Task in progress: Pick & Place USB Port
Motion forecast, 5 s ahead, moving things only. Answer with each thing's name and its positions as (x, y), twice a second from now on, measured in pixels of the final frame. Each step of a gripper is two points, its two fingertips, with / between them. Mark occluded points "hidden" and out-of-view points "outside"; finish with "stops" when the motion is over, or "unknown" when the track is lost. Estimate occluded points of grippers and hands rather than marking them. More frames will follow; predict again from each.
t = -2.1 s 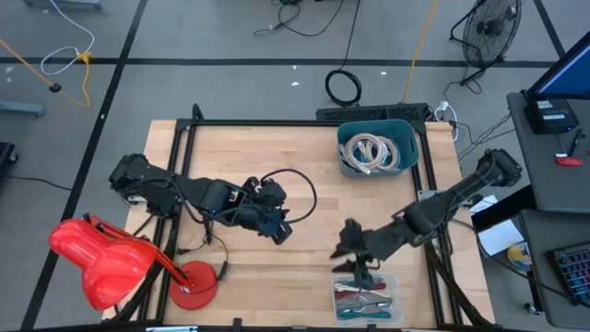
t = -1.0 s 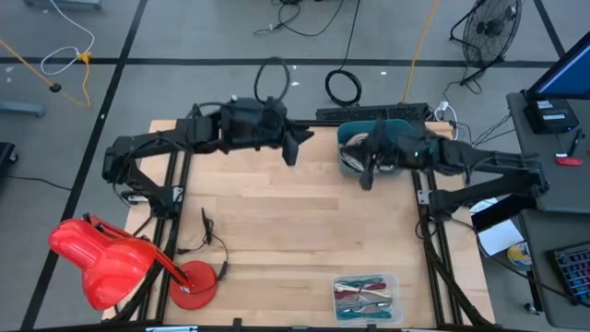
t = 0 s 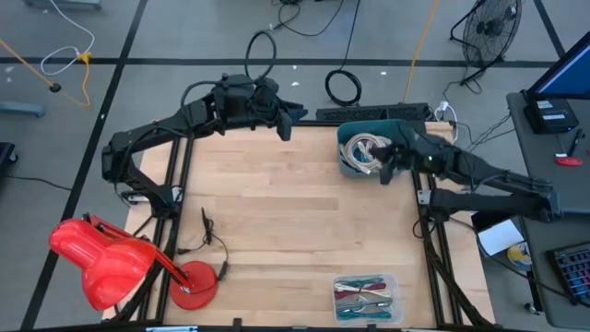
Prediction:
robot's left gripper: (303, 106)/(308, 111) (303, 107)/(307, 112) (302, 109)/(307, 114) (302, 110)/(307, 114) (302, 109)/(306, 114) (301, 108)/(306, 112) (301, 109)/(305, 114) (301, 110)/(305, 115) (301, 111)/(305, 116) (289, 126)/(293, 130) (261, 141)/(261, 141)
robot's right gripper: (369, 148)/(369, 148) (367, 182)/(367, 182) (372, 186)/(372, 186) (369, 203)/(369, 203) (369, 211)/(369, 211) (367, 216)/(367, 216) (365, 208)/(365, 208) (368, 205)/(368, 205) stops

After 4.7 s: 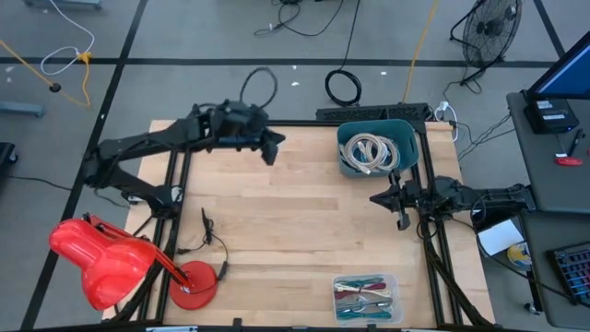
robot's left gripper: (287, 135)/(288, 136) (235, 136)/(235, 136) (228, 163)/(228, 163) (238, 172)/(238, 172) (239, 178)/(239, 179) (235, 179)/(235, 180) (229, 183)/(229, 184) (229, 180)/(229, 181) (231, 181)/(231, 183) (234, 187)/(234, 188) (234, 187)/(234, 188)

